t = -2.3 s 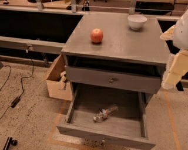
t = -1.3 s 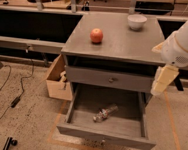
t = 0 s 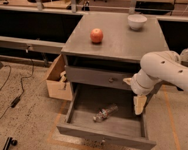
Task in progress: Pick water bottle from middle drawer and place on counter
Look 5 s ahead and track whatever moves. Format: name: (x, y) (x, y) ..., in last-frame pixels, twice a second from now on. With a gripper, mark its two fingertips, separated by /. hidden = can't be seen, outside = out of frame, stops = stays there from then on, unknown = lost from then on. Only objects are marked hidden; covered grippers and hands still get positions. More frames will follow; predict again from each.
clear plastic water bottle: (106, 113) (106, 113) (106, 113) (106, 113) (106, 113) (106, 113) (106, 113) (107, 117) (112, 118) (120, 115) (129, 107)
robot gripper with yellow fingers: (123, 80)/(138, 114) (120, 89)/(135, 120) (115, 95)/(130, 123) (109, 100)/(125, 125) (104, 102)/(120, 125) (102, 103)/(117, 125) (102, 105)/(114, 125) (104, 111)/(111, 123) (109, 113)/(114, 122) (117, 110)/(121, 120) (127, 101)/(130, 112)

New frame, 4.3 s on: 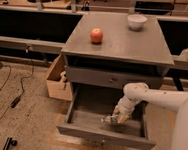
clear plastic water bottle: (117, 118) (126, 110) (139, 94) (151, 73) (151, 57) (147, 47) (143, 36) (140, 38) (137, 43) (136, 45) (136, 45)
robot gripper with yellow fingers: (114, 113)/(118, 122) (124, 104)/(127, 115) (136, 88)/(138, 100) (148, 66)/(150, 79) (147, 50)/(149, 63) (144, 40)/(146, 52) (140, 30)/(142, 41) (138, 32)/(140, 44) (135, 33)/(139, 51) (139, 30)/(144, 55) (150, 26)/(153, 55)

